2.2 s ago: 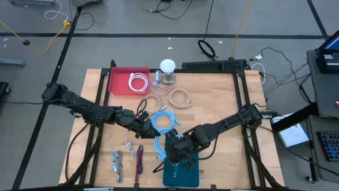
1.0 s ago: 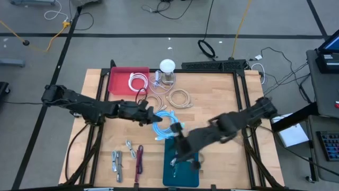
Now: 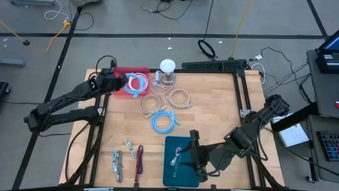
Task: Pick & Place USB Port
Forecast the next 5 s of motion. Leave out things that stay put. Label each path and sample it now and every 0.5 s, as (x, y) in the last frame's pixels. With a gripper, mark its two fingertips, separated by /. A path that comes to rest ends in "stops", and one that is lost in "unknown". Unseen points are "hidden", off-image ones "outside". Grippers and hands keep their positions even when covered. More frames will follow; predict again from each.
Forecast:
blue coiled cable: (135, 84) (138, 80) (136, 77) (136, 78) (134, 80) stops
robot's left gripper: (126, 81)/(127, 80) (133, 75)/(134, 74) (128, 72)/(128, 71) (130, 74)/(133, 72) (124, 68)/(127, 65) (121, 110)/(123, 109) (132, 116)/(133, 116) (137, 149)/(140, 150) (119, 157)/(124, 159) (108, 165)/(114, 166) (110, 162)/(116, 163)
robot's right gripper: (178, 163)/(177, 154) (186, 143)/(186, 134) (187, 137)/(187, 128) (185, 134)/(186, 125) (185, 134)/(186, 125) (187, 134)/(188, 126) (187, 134)/(188, 126) (187, 136)/(188, 128) stops

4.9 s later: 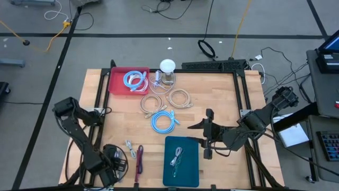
pale blue cable bundle: (115, 161) (123, 152) (131, 143) (152, 142) (173, 140) (173, 138) (173, 139) (174, 141) (173, 150) (173, 161) (172, 172)
robot's left gripper: (109, 161)/(115, 163) (114, 163)/(115, 163) (133, 144)/(134, 145) (161, 130)/(162, 131) (176, 142)/(176, 143) (176, 140)/(176, 141) (177, 141)/(177, 141) (176, 142)/(177, 143) (159, 140)/(159, 144) (159, 147)/(159, 148) (159, 147)/(159, 148)
robot's right gripper: (186, 137)/(187, 129) (187, 139)/(187, 131) (178, 148)/(178, 141) (179, 141)/(177, 135) (178, 137)/(175, 132) (177, 137)/(175, 132) (175, 134)/(175, 132) (175, 133)/(175, 133) (184, 154)/(184, 154) stops

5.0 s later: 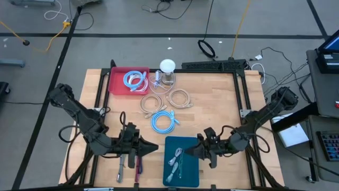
robot's left gripper: (159, 147)/(159, 148) (160, 155)/(160, 156) (168, 177)/(168, 178) (169, 168)/(171, 173) (170, 167)/(174, 175) (171, 169)/(175, 176) (169, 169)/(173, 176) (171, 172)/(171, 173) (171, 172)/(171, 172) (170, 170)/(173, 175) (170, 166)/(173, 173)
robot's right gripper: (184, 152)/(184, 151) (183, 152)/(183, 152) (184, 147)/(184, 147) (205, 133)/(205, 133) (218, 127)/(218, 126) (215, 128)/(215, 128) (210, 131)/(210, 131) (208, 132)/(208, 132) stops

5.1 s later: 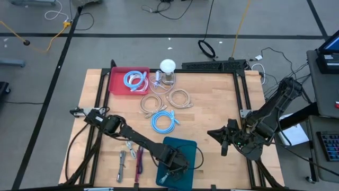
pale blue cable bundle: (168, 174) (169, 175) (172, 175) (172, 166) (173, 158) (174, 156) (176, 158) stops
robot's left gripper: (169, 167)/(172, 173) (174, 171)/(174, 172) (177, 169)/(177, 169) (167, 132)/(168, 132) (169, 139)/(170, 139) (178, 148)/(178, 149) (178, 151)/(178, 151) (178, 153)/(179, 153) (177, 151)/(181, 155) (182, 128)/(183, 129) (175, 129)/(175, 129)

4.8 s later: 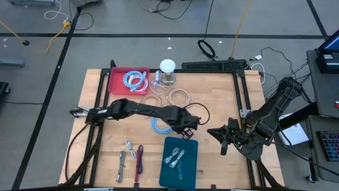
beige coiled cable: (180, 99) (180, 99) (180, 99) (180, 99) (180, 99) (180, 99) (180, 99) (180, 99) (180, 99) (180, 98) (165, 79)
robot's left gripper: (178, 128)/(178, 128) (172, 135)/(172, 135) (167, 133)/(167, 133) (164, 102)/(164, 102) (156, 101)/(156, 101) (153, 106)/(157, 107) (149, 114)/(152, 117) (143, 117)/(144, 119) (141, 117)/(142, 119) (140, 117)/(142, 119) (135, 105)/(137, 107)
robot's right gripper: (207, 130)/(207, 130) (208, 131)/(208, 131) (208, 131)/(208, 131) (208, 131)/(208, 131) (207, 128)/(207, 128) (203, 126)/(203, 126) (188, 107)/(188, 106) (179, 110)/(180, 102) (181, 109)/(182, 101) (182, 107)/(182, 106) (162, 86)/(163, 84)

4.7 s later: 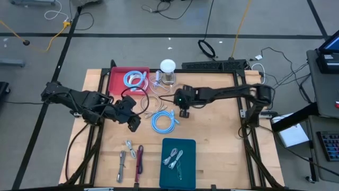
beige coiled cable: (179, 94) (156, 69) (149, 72) (148, 88) (150, 101) (154, 118) (156, 122) (157, 123) (157, 124) (157, 126) (156, 127)
robot's left gripper: (139, 116)/(141, 118) (127, 99)/(129, 100) (127, 103)/(129, 104) (118, 96)/(118, 96) (136, 112)/(136, 111) (144, 110)/(143, 105) (156, 111)/(154, 106) (152, 126)/(153, 123) (155, 117)/(156, 115) (150, 115)/(153, 114) (152, 122)/(153, 120)
robot's right gripper: (178, 103)/(179, 101) (152, 78)/(153, 76) (143, 83)/(144, 82) (145, 101)/(145, 99) (151, 121)/(151, 119) (163, 137)/(162, 135) (161, 138)/(160, 136) (162, 137)/(162, 136) (162, 139)/(161, 138) stops

